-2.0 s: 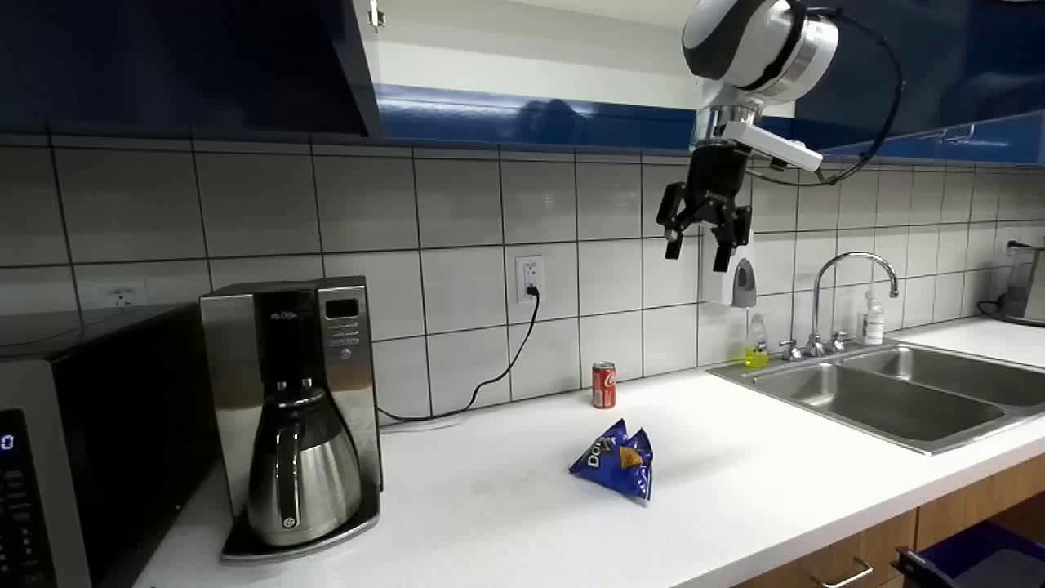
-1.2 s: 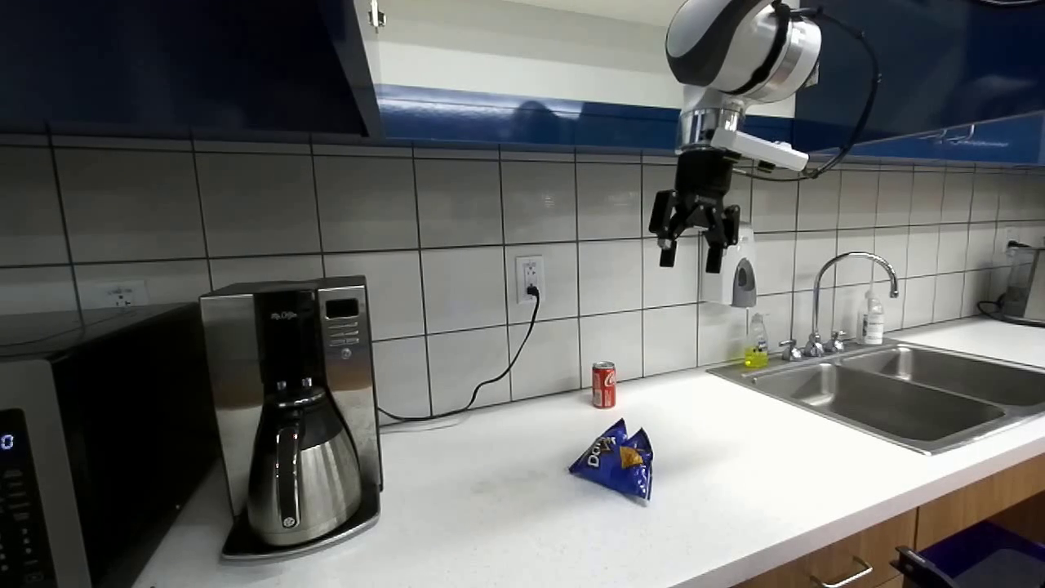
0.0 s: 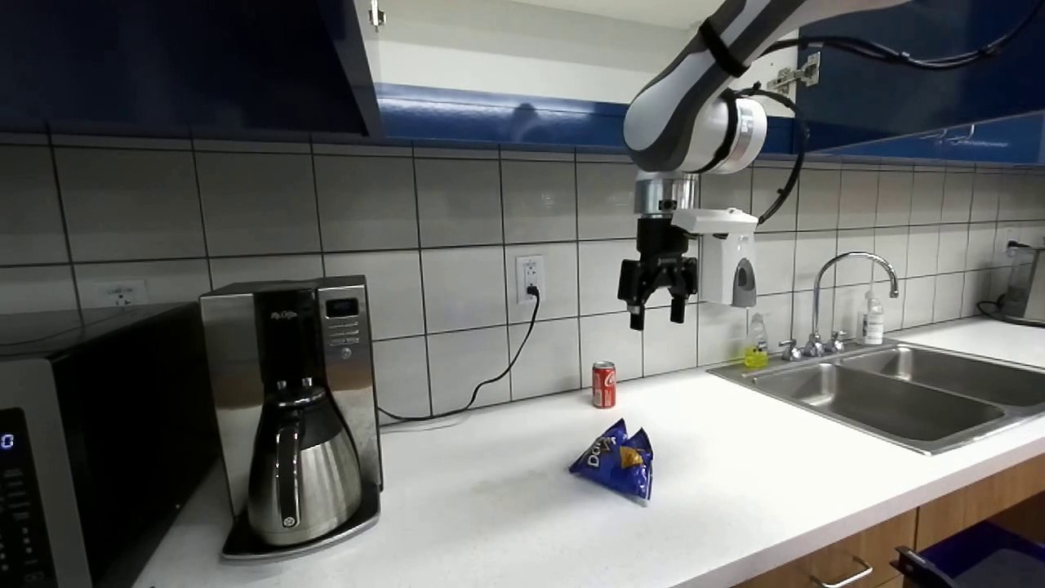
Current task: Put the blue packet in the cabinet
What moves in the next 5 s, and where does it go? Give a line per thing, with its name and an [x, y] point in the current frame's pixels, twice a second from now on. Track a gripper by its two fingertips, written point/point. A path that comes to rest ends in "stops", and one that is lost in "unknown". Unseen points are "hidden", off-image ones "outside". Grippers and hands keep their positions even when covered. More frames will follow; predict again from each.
gripper: [674, 323]/[640, 330] [663, 361]/[631, 373] [651, 394]/[622, 411] [651, 415]/[625, 435] [648, 425]/[623, 446] [645, 432]/[622, 455] [635, 434]/[615, 459] [631, 436]/[613, 462] [630, 437]/[611, 465] [626, 450]/[617, 464] [621, 457]/[620, 457]

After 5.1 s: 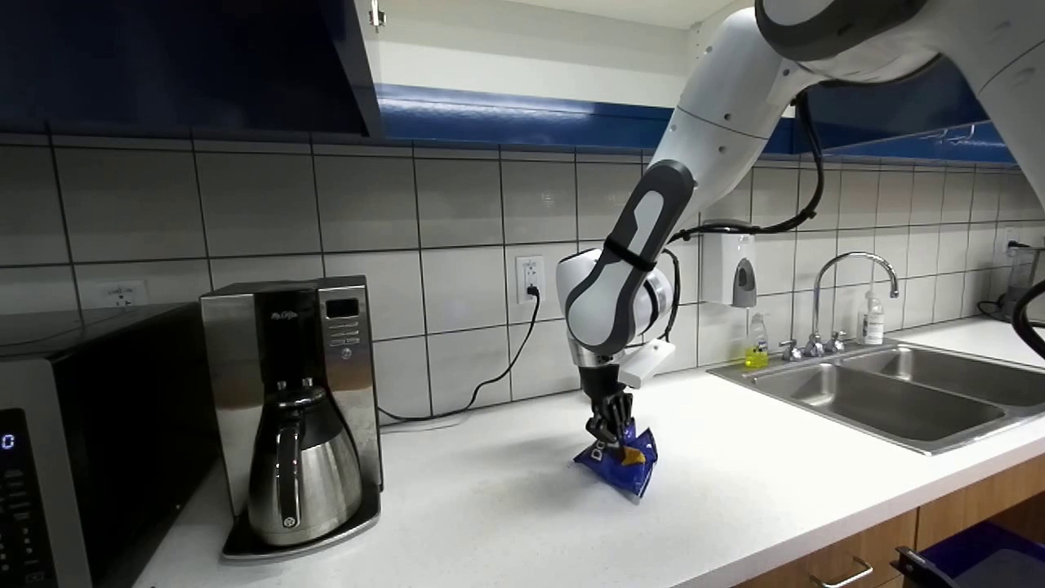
blue Doritos packet: [621, 461] [612, 457] [622, 439] [641, 414] [659, 389] [680, 337] [689, 248] [677, 152] [648, 69] [627, 41] [608, 44]
gripper: [620, 457]/[620, 457] [614, 455]/[613, 455] [594, 434]/[594, 434] [616, 406]/[615, 406] [653, 382]/[652, 382] [682, 334]/[681, 334] [693, 244]/[692, 244] [676, 138]/[676, 138] [647, 52]/[647, 52] [624, 27]/[623, 27] [601, 27]/[600, 27]

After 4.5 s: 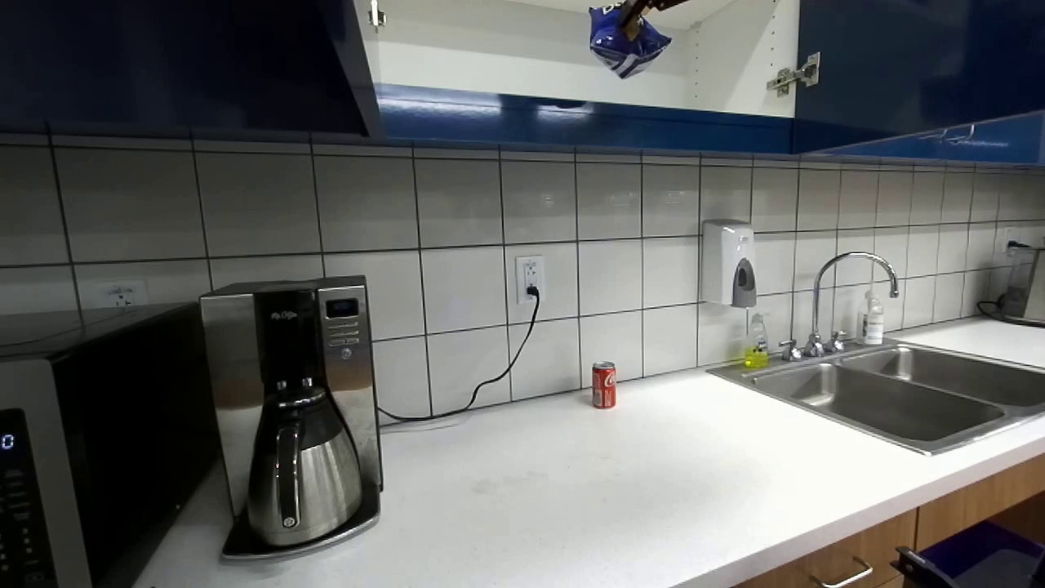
blue Doritos packet: [625, 39] [607, 44] [590, 51] [581, 70] [574, 82] [569, 89] stops
gripper: [622, 27]/[622, 26] [600, 27]/[599, 27] [584, 40]/[584, 40] [575, 64]/[574, 63] [568, 79]/[568, 78] [568, 89]/[567, 89] [578, 91]/[561, 82] [594, 84]/[557, 63] [611, 67]/[573, 49] [638, 55]/[596, 39] [653, 63]/[609, 46]

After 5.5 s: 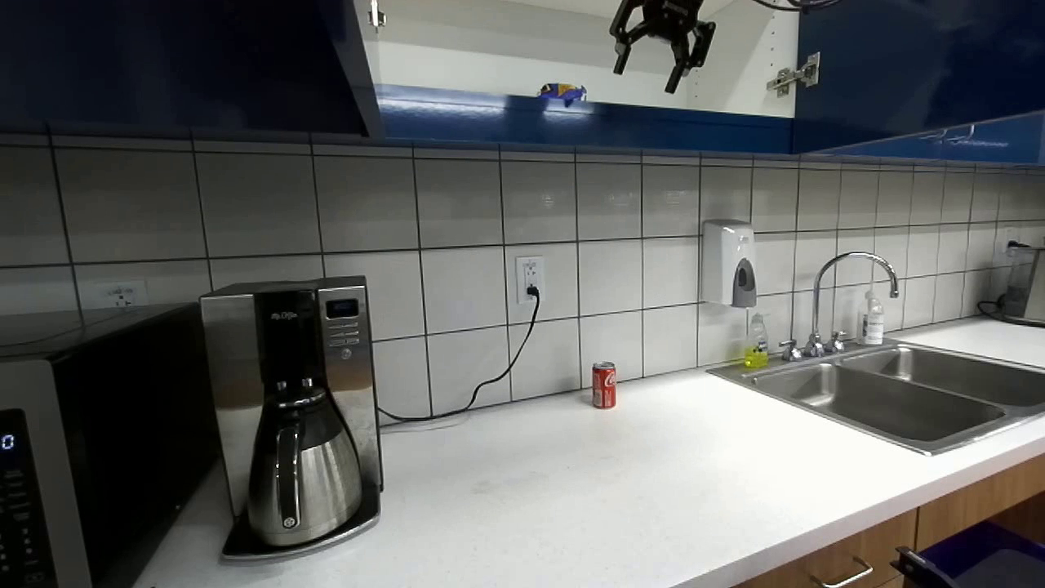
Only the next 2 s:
gripper: [667, 93]/[621, 76] [688, 139]/[640, 127] [710, 188]/[663, 185] [701, 233]/[660, 233] [701, 255]/[661, 257]

